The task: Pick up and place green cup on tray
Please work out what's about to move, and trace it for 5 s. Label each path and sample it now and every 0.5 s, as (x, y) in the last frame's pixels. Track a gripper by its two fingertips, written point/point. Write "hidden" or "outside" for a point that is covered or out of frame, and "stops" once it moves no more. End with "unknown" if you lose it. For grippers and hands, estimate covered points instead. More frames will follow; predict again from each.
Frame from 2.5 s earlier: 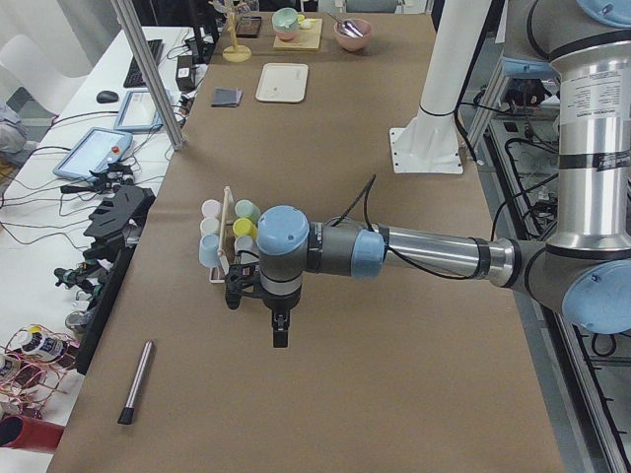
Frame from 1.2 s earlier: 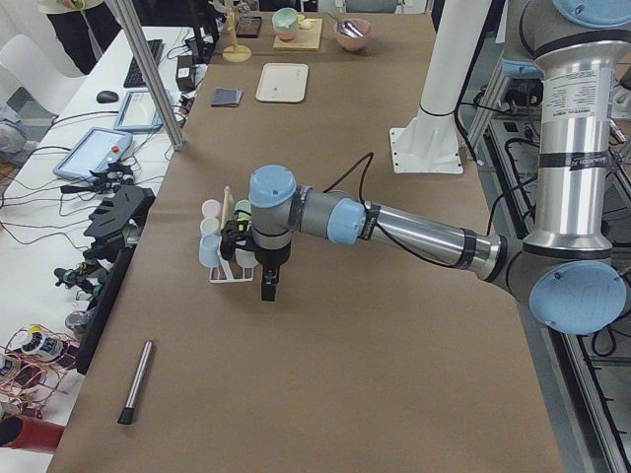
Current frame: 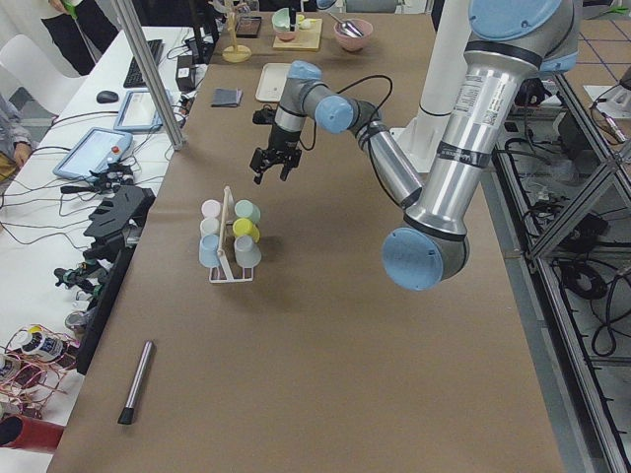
robot's left gripper: (258, 184)/(282, 181) (265, 164)/(288, 178) (266, 158)/(284, 179) (265, 168)/(280, 190) (265, 187)/(278, 209) (264, 197)/(277, 219) (264, 202)/(277, 224) (261, 199)/(273, 221) (253, 198)/(264, 221) (247, 200)/(259, 223) (246, 205)/(257, 228)
robot's right gripper: (295, 29)/(294, 21) (288, 46)/(288, 38) (289, 56)/(290, 49) (291, 63)/(292, 55) (291, 66)/(292, 59) stops

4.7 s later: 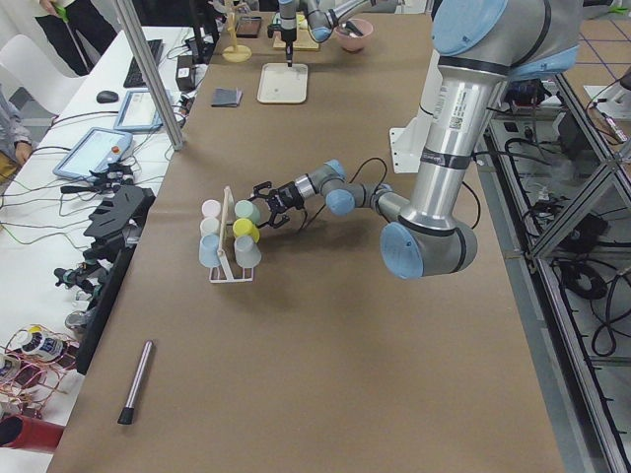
cream tray: (283, 83) (279, 78) (273, 69) (267, 75) (269, 96) (279, 118) (290, 139) (291, 143) (291, 146) stops
robot's left gripper: (247, 203)/(258, 226) (245, 204)/(257, 227) (239, 196)/(250, 219) (237, 197)/(248, 221) (237, 200)/(248, 223) (238, 202)/(248, 225) (237, 204)/(247, 226) (237, 205)/(246, 225) (235, 203)/(244, 223) (235, 198)/(243, 219) (235, 196)/(242, 217)
robot's right gripper: (292, 64)/(292, 64) (289, 58)/(289, 57) (282, 47)/(282, 46) (274, 51)/(274, 51) (281, 80)/(281, 80) (298, 107)/(298, 107) (301, 117)/(301, 116) (301, 122)/(301, 122) (301, 123)/(301, 122) (302, 123)/(302, 121) (300, 114)/(302, 110)

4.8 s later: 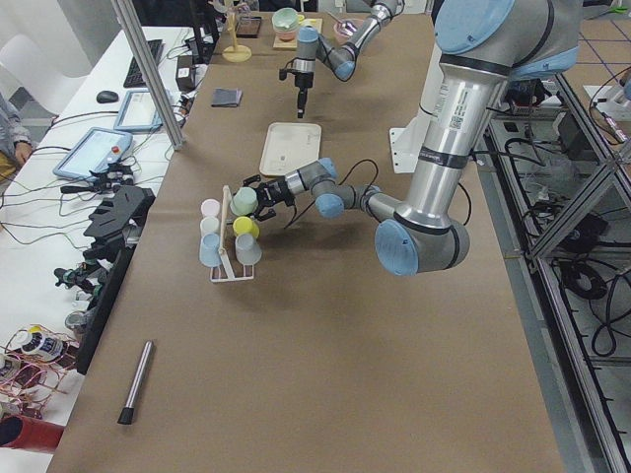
green cup: (244, 202) (244, 203) (243, 200) (243, 197) (243, 193) (247, 177) (251, 161) (256, 149) (263, 144) (272, 141) (284, 141)
robot's left gripper: (235, 196)/(243, 217) (234, 198)/(242, 219) (233, 196)/(240, 218) (233, 192)/(239, 214) (234, 188)/(240, 211) (237, 183)/(243, 206) (240, 154)/(245, 178) (247, 139)/(254, 162) (255, 131)/(266, 150) (263, 126)/(276, 139) (278, 129)/(292, 136)
robot's right gripper: (301, 118)/(303, 114) (296, 103)/(298, 99) (289, 78)/(293, 75) (290, 55)/(290, 51) (293, 27)/(287, 17) (303, 8)/outside (310, 5)/outside (315, 7)/outside stops

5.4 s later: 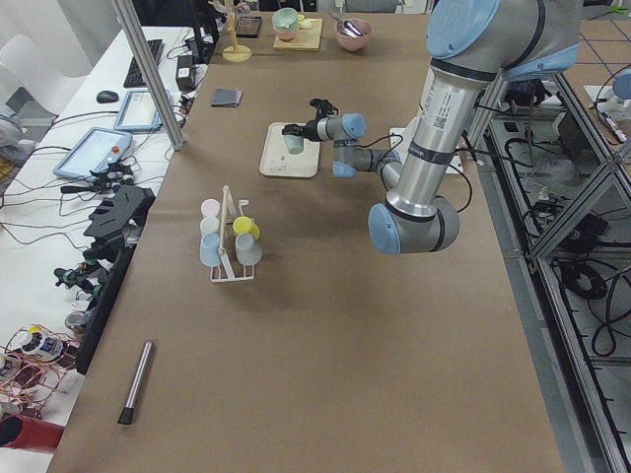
robot's left gripper: (284, 132)/(298, 136) (288, 134)/(301, 134) (287, 128)/(300, 126) (281, 130)/(291, 125) (279, 132)/(290, 126) (279, 133)/(290, 126) (279, 133)/(291, 126) (279, 134)/(291, 127) (280, 134)/(291, 127) (280, 131)/(293, 123) (277, 116)/(291, 108)

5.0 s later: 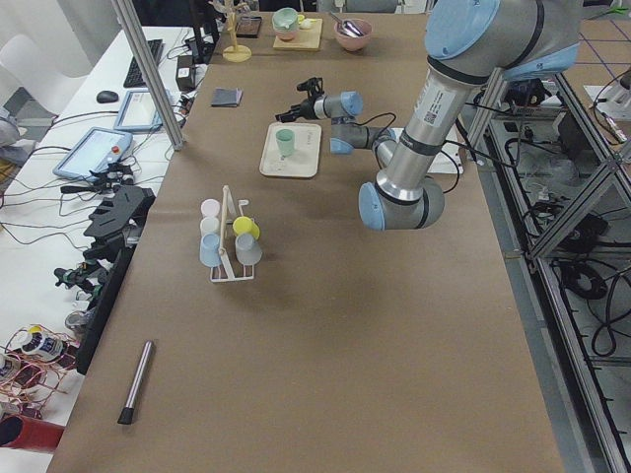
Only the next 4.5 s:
robot's left gripper: (277, 117)/(292, 109) (260, 113)/(276, 103) (233, 131)/(250, 118) (203, 181)/(218, 159) (197, 247)/(211, 216) (220, 293)/(233, 260) (240, 320)/(248, 285) (258, 342)/(262, 305) (285, 349)/(286, 312) (299, 348)/(300, 312)

